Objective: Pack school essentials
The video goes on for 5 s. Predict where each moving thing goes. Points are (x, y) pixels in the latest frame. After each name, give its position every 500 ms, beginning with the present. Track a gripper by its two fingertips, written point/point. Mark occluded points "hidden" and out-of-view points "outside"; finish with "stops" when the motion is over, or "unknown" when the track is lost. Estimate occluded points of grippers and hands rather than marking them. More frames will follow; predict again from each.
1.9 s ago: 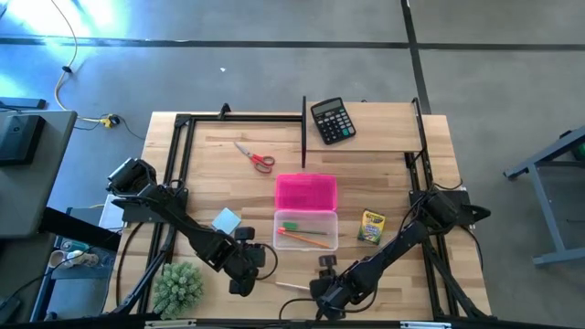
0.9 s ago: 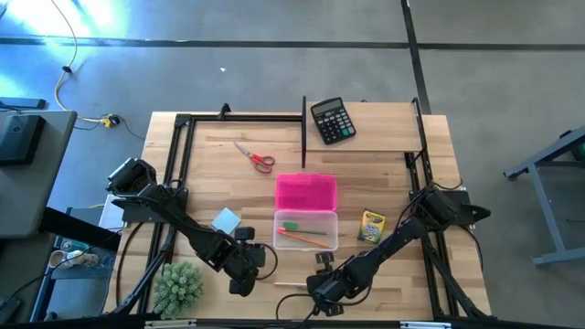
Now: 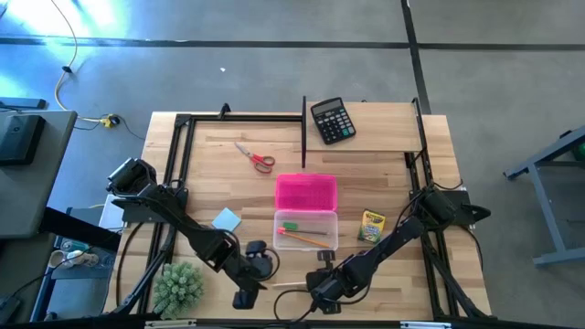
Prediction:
robot's left gripper: (269, 280)/(267, 289) (275, 276)/(273, 289) (273, 277)/(271, 289) (275, 275)/(273, 286) (275, 273)/(274, 282) (273, 276)/(273, 277) (273, 277)/(273, 277) (275, 277)/(275, 277) (275, 277)/(275, 280) (276, 273)/(275, 282) (275, 273)/(275, 274)
robot's right gripper: (318, 281)/(318, 280) (316, 281)/(316, 280) (314, 281)/(314, 279) (312, 281)/(312, 280) (310, 281)/(310, 280) (310, 281)/(310, 280) (309, 282)/(310, 278) (309, 280)/(310, 271) (311, 277)/(312, 268) (307, 280)/(308, 271) (304, 285)/(305, 275)

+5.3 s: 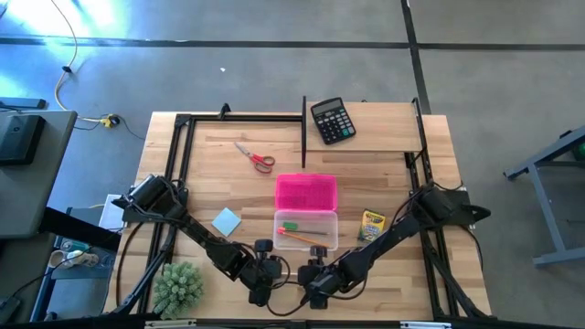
light wooden pencil: (296, 280) (296, 280) (296, 278) (296, 277) (297, 276) (298, 271) (299, 261) (302, 246) (305, 236) stops
robot's left gripper: (276, 274)/(276, 275) (277, 275)/(277, 276) (280, 275)/(280, 276) (280, 276)/(280, 277) (280, 274)/(280, 275) (274, 264)/(274, 265) (269, 259)/(269, 260) (267, 252)/(267, 252) (270, 239)/(270, 240) (268, 231)/(268, 237) (255, 207)/(258, 218)
robot's right gripper: (304, 283)/(304, 274) (307, 279)/(308, 272) (310, 277)/(311, 276) (309, 278)/(309, 277) (307, 277)/(307, 276) (307, 274)/(307, 273) (307, 263)/(308, 262) (315, 237)/(316, 236) (318, 236)/(319, 232) (323, 223)/(324, 213) (335, 196)/(337, 185)

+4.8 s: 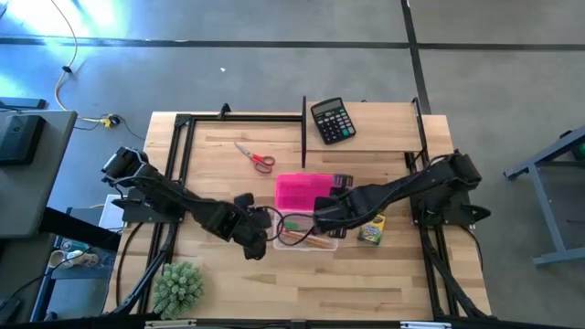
robot's left gripper: (262, 220)/(264, 230) (251, 191)/(254, 202) (259, 171)/(260, 181) (263, 157)/(261, 166) (264, 163)/(262, 170) (266, 162)/(264, 169) (264, 164)/(263, 171) (263, 169)/(262, 172) (263, 168)/(262, 171) stops
robot's right gripper: (329, 207)/(331, 196) (341, 189)/(344, 178) (348, 180)/(351, 169) (355, 167)/(359, 156) (361, 162)/(365, 151) stops

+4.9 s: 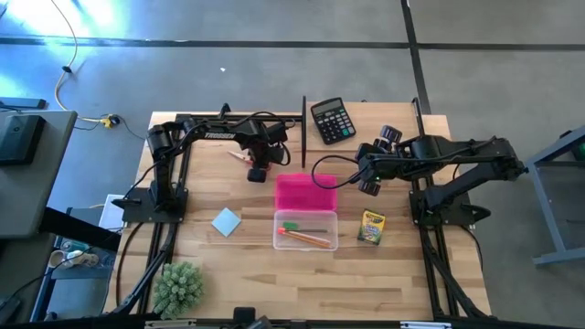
red-handled scissors: (253, 161) (254, 158) (272, 178) (289, 202) (300, 224) (301, 229) (301, 228) (304, 226) (310, 227) stops
robot's left gripper: (264, 166)/(264, 167) (264, 162)/(264, 162) (276, 175)/(276, 175) (299, 205)/(299, 206) (311, 229)/(311, 229) (312, 233)/(312, 234) (312, 234)/(311, 235) (314, 224)/(313, 230) (312, 219)/(311, 225) (297, 217)/(297, 222) (285, 220)/(285, 224)
robot's right gripper: (360, 162)/(365, 151) (360, 162)/(365, 151) (360, 162)/(365, 151) (360, 162)/(365, 152) (359, 162)/(365, 152) (359, 162)/(364, 151) (359, 162)/(364, 152) (359, 162)/(364, 152) (363, 169)/(367, 159) (369, 184)/(373, 174) (376, 199)/(379, 189)

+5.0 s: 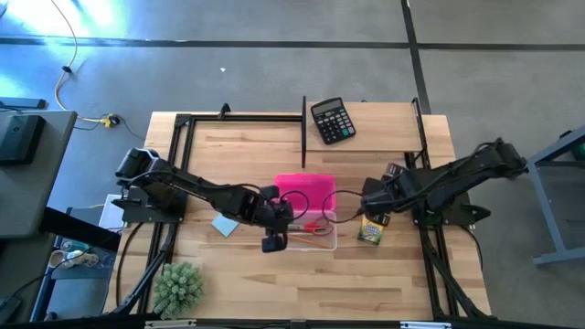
robot's left gripper: (285, 220)/(285, 224) (268, 212)/(269, 215) (250, 194)/(251, 197) (247, 183)/(249, 186) (248, 182)/(249, 185) (248, 182)/(249, 185) (248, 182)/(249, 185) (249, 182)/(250, 186) (249, 182)/(250, 186) (257, 182)/(258, 185) (268, 180)/(269, 184)
robot's right gripper: (376, 199)/(379, 189) (381, 205)/(386, 196) (374, 208)/(387, 198) (374, 213)/(392, 210) (369, 222)/(388, 220) (364, 230)/(383, 231) stops

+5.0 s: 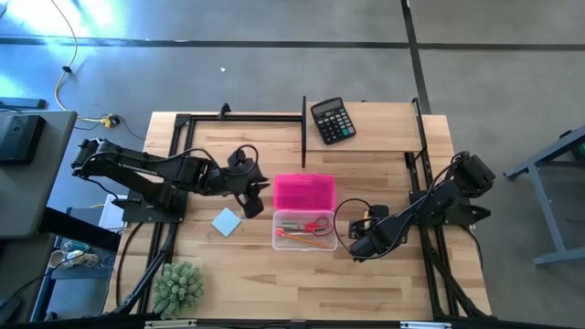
yellow crayon box: (371, 227) (368, 224) (348, 219) (323, 213) (314, 219) (319, 231) (317, 233) stops
robot's left gripper: (268, 180)/(269, 184) (271, 179)/(273, 183) (268, 184)/(269, 187) (261, 189)/(262, 193) (256, 191)/(257, 194) (252, 193)/(254, 196) (252, 194)/(253, 197) (254, 201)/(254, 204) (249, 200)/(249, 204) (245, 197)/(247, 208) (239, 191)/(242, 208)
robot's right gripper: (363, 229)/(382, 231) (362, 225)/(379, 225) (345, 222)/(361, 217) (322, 222)/(333, 209) (318, 233)/(321, 215) (322, 243)/(323, 226) (321, 245)/(322, 224) (320, 243)/(322, 222) (320, 224)/(325, 203) (331, 207)/(338, 186) (336, 190)/(346, 169)

